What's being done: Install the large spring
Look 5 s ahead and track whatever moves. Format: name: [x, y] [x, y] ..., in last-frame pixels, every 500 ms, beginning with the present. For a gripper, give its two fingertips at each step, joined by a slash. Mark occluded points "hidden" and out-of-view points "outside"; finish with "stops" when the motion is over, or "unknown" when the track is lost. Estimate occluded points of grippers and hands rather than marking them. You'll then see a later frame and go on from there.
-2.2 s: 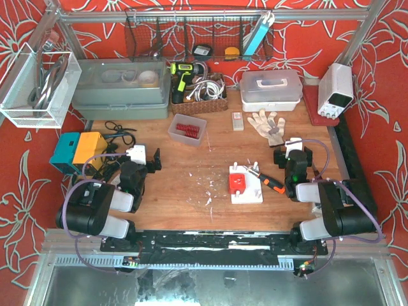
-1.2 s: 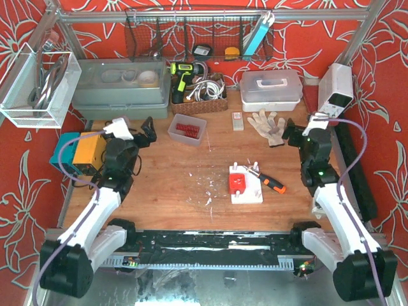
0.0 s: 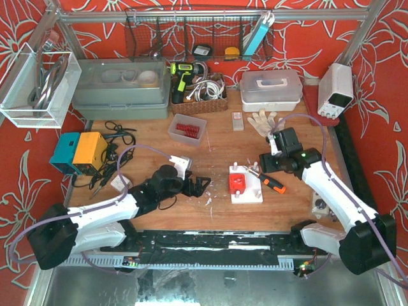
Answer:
orange and black screwdriver: [266, 180] [266, 180] [266, 180] [266, 180] [266, 179] [269, 170] [278, 155] [293, 147] [297, 149] stops
robot's left gripper: [192, 172]/[210, 180] [181, 171]/[199, 179] [179, 169]/[197, 177] [179, 170]/[198, 178] [179, 170]/[197, 178] [178, 169]/[197, 176] [177, 169]/[196, 176] [182, 172]/[200, 181] [182, 172]/[200, 181] [182, 170]/[200, 179] [167, 164]/[190, 168]
robot's right gripper: [260, 163]/[278, 160] [266, 176]/[276, 164] [263, 181]/[269, 173] [262, 182]/[267, 174] [260, 182]/[264, 175] [261, 179]/[264, 173] [273, 153]/[278, 149] [283, 143]/[290, 141] [293, 149]/[301, 148] [286, 141]/[302, 140] [246, 158]/[269, 155]

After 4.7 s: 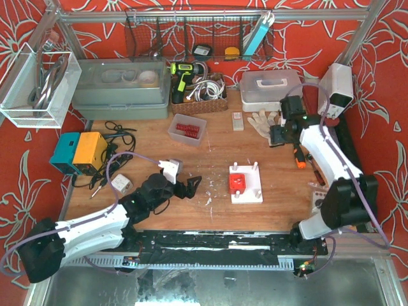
red plastic block: [237, 184] [237, 184] [237, 184] [237, 184] hidden [283, 154] [283, 154] hidden hidden hidden hidden
robot's left gripper: [181, 169]/[200, 177] [163, 164]/[186, 167] [163, 163]/[186, 166] [163, 163]/[186, 166] [166, 164]/[189, 169] [170, 165]/[191, 171] [169, 164]/[191, 170] [169, 159]/[188, 162] [176, 126]/[187, 125] [189, 114]/[199, 120] [178, 109]/[191, 109]
robot's right gripper: [273, 138]/[293, 137] [235, 168]/[258, 163] [226, 180]/[248, 176] [228, 182]/[243, 179] [233, 158]/[249, 155] [273, 142]/[289, 143] [274, 150]/[293, 152] [255, 134]/[280, 133] [244, 152]/[267, 149] [243, 149]/[266, 145] [244, 148]/[267, 145]

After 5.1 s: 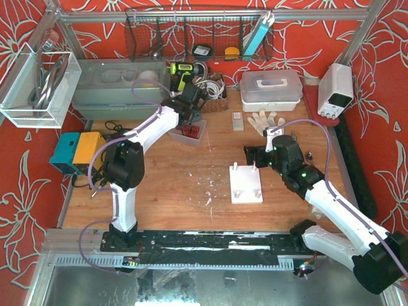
large red spring: [182, 128] hidden hidden hidden hidden hidden hidden [208, 155] [217, 163] [223, 165] [232, 164]
robot's left gripper: [183, 119]/[195, 114] [181, 132]/[187, 126] [181, 133]/[186, 126] [182, 136]/[187, 128] [182, 135]/[185, 130] [181, 122]/[186, 117] [191, 131]/[198, 130] [208, 157]/[213, 162] [216, 163]/[221, 169] [217, 165]/[222, 172] [198, 152]/[218, 167]
robot's right gripper: [245, 148]/[268, 145] [246, 148]/[269, 144] [247, 147]/[270, 144] [247, 147]/[271, 144] [248, 147]/[271, 144] [249, 146]/[273, 143] [249, 147]/[273, 145] [233, 146]/[249, 141] [215, 168]/[226, 161] [216, 167]/[220, 164] [243, 159]/[250, 156]

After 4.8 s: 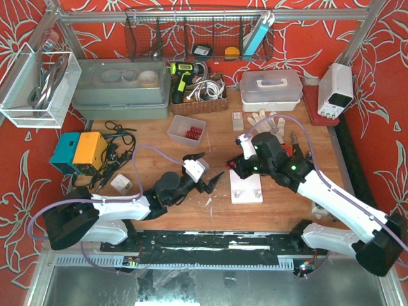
large red spring: [232, 164] hidden hidden hidden [254, 167] stops
robot's left gripper: [205, 154]/[223, 172] [183, 153]/[206, 163] [180, 156]/[203, 166] [180, 157]/[203, 166] [179, 157]/[202, 166] [172, 138]/[185, 137] [183, 119]/[194, 118] [187, 129]/[199, 131] [187, 132]/[199, 134] [185, 133]/[198, 135] [186, 135]/[198, 138]
robot's right gripper: [228, 163]/[234, 160] [255, 156]/[263, 154] [253, 158]/[260, 156] [251, 162]/[258, 161] [247, 160]/[263, 158] [250, 149]/[274, 147] stops

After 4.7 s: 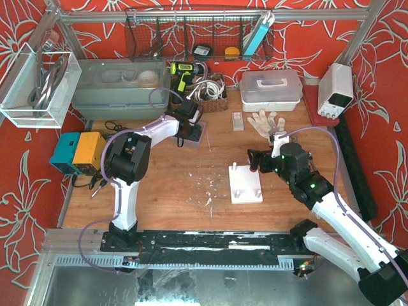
large red spring: hidden hidden hidden hidden [215, 158] [216, 166] [215, 166] [218, 164] [219, 163] [221, 157] [227, 158]
robot's left gripper: [185, 133]/[198, 136] [187, 135]/[197, 137] [183, 120]/[194, 124] [203, 137]/[208, 150] [220, 151]/[220, 165] [220, 157]/[220, 170] [219, 157]/[219, 170] [221, 156]/[221, 169] [222, 154]/[222, 167] [220, 149]/[222, 170] [196, 130]/[216, 151]
robot's right gripper: [249, 151]/[272, 148] [250, 150]/[274, 147] [250, 150]/[274, 147] [244, 145]/[266, 140] [223, 156]/[233, 150] [216, 163]/[223, 158] [213, 164]/[219, 159] [213, 163]/[218, 159] [215, 161]/[219, 157] [219, 157]/[223, 153] [231, 159]/[237, 155]

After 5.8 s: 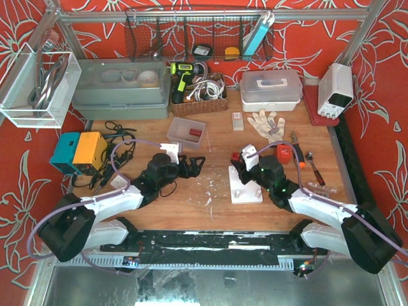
large red spring: [235, 159] [235, 161] [235, 165] stops
robot's left gripper: [186, 156]/[204, 158] [186, 157]/[204, 160] [184, 157]/[202, 160] [170, 150]/[189, 147] [178, 126]/[192, 126] [183, 130]/[197, 133] [186, 133]/[199, 137] [188, 133]/[200, 136] [186, 134]/[197, 137] [184, 123]/[195, 128] [208, 146]/[212, 158]
robot's right gripper: [232, 160]/[237, 156] [230, 162]/[236, 158] [231, 165]/[239, 159] [234, 149]/[257, 139] [243, 157]/[265, 147] [244, 158]/[266, 147] [244, 157]/[267, 147] [244, 157]/[267, 147] [244, 158]/[267, 147] [241, 159]/[264, 150] [243, 147]/[262, 142]

